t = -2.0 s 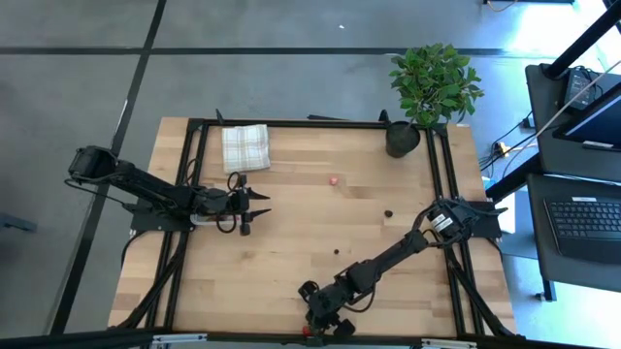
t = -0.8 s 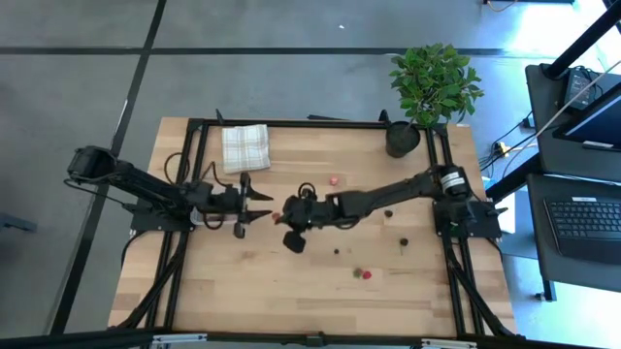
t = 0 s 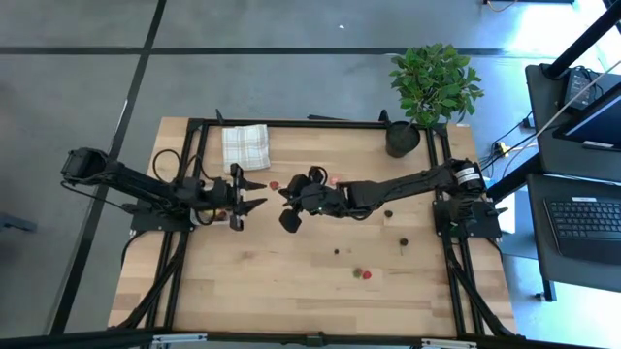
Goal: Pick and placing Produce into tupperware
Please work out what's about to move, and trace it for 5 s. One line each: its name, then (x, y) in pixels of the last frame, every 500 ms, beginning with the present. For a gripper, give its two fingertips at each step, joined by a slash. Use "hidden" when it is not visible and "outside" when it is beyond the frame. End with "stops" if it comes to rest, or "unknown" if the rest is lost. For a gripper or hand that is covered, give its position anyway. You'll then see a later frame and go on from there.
red strawberry: (274, 185) (268, 178) (265, 183) (262, 184) (260, 189) (258, 192) (258, 193) stops
robot's right gripper: (280, 191)/(280, 191) (274, 183)/(274, 183) (271, 189)/(271, 189) (268, 191)/(268, 191) (266, 196)/(266, 196) (266, 196)/(266, 196) (266, 196)/(266, 196) (266, 197)/(266, 197) (266, 197)/(266, 197) (266, 199)/(267, 196) (273, 208)/(278, 197)

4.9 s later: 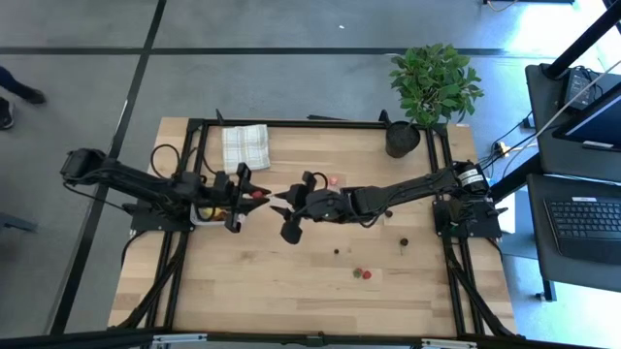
red strawberry: (257, 195) (247, 201) (235, 205) (228, 207) hidden hidden hidden hidden hidden (222, 214) (222, 214)
robot's left gripper: (271, 193)/(270, 199) (260, 202)/(260, 207) (247, 208)/(247, 211) (228, 199)/(230, 203) (224, 209)/(226, 212) (222, 212)/(224, 215) (221, 211)/(225, 217) (227, 207)/(230, 212) (252, 190)/(253, 198) (260, 197)/(261, 208) (268, 191)/(270, 202)
robot's right gripper: (271, 207)/(275, 197) (275, 209)/(280, 198) (275, 208)/(280, 197) (275, 204)/(280, 194) (275, 202)/(280, 192) (275, 202)/(280, 192) (275, 202)/(280, 192) (278, 200)/(283, 190) (294, 234)/(296, 223) (312, 246)/(311, 235) (329, 246)/(324, 236)

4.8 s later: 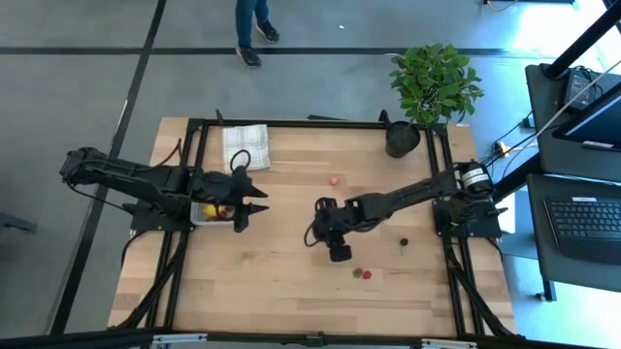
robot's right gripper: (322, 243)/(319, 233) (325, 245)/(320, 236) (319, 250)/(313, 241) (319, 253)/(312, 245) (316, 255)/(308, 245) (321, 273)/(312, 259) (326, 299)/(314, 287) (331, 313)/(317, 302) (327, 321)/(313, 310) (327, 329)/(313, 320) (325, 329)/(311, 318)

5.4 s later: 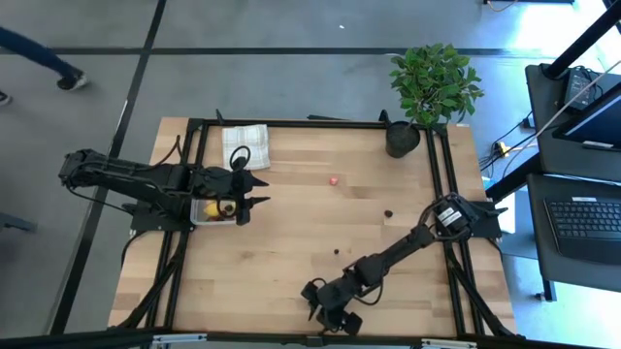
robot's right gripper: (322, 331)/(309, 320) (323, 338)/(310, 327) (323, 340)/(314, 332) (325, 340)/(319, 335) (326, 337)/(323, 335) (327, 336)/(324, 334) (329, 331)/(329, 331) (324, 323)/(324, 323) (318, 311)/(318, 310) (327, 303)/(324, 297) (332, 323)/(328, 305)

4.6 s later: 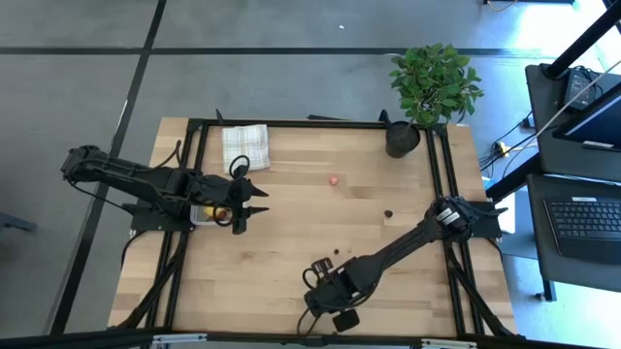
robot's left gripper: (269, 196)/(269, 209) (269, 196)/(269, 209) (268, 197)/(269, 209) (265, 198)/(265, 210) (265, 198)/(265, 210) (265, 198)/(265, 210) (265, 198)/(265, 210) (265, 198)/(265, 210) (265, 198)/(265, 210) (265, 198)/(265, 210) (258, 198)/(256, 210)
robot's right gripper: (327, 304)/(323, 296) (337, 332)/(332, 312) (330, 344)/(326, 324) (334, 346)/(331, 330) (336, 343)/(332, 328) (337, 339)/(335, 329) (335, 339)/(334, 331) (336, 336)/(335, 332) (335, 329)/(335, 326) (320, 299)/(319, 296) (277, 272)/(277, 269)

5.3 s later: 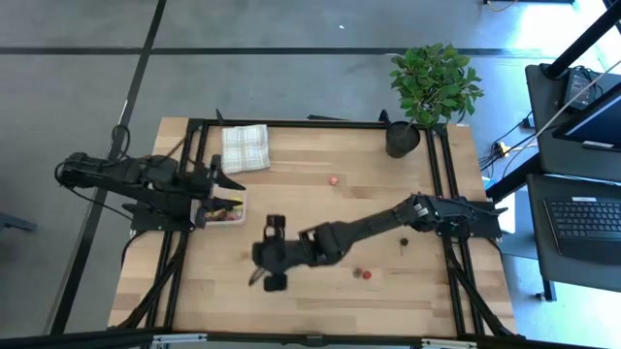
robot's left gripper: (246, 190)/(244, 203) (238, 185)/(235, 198) stops
robot's right gripper: (253, 251)/(253, 248) (236, 213)/(236, 210) (233, 209)/(233, 207) (234, 211)/(233, 208) (238, 208)/(238, 206) (238, 207)/(238, 205) stops

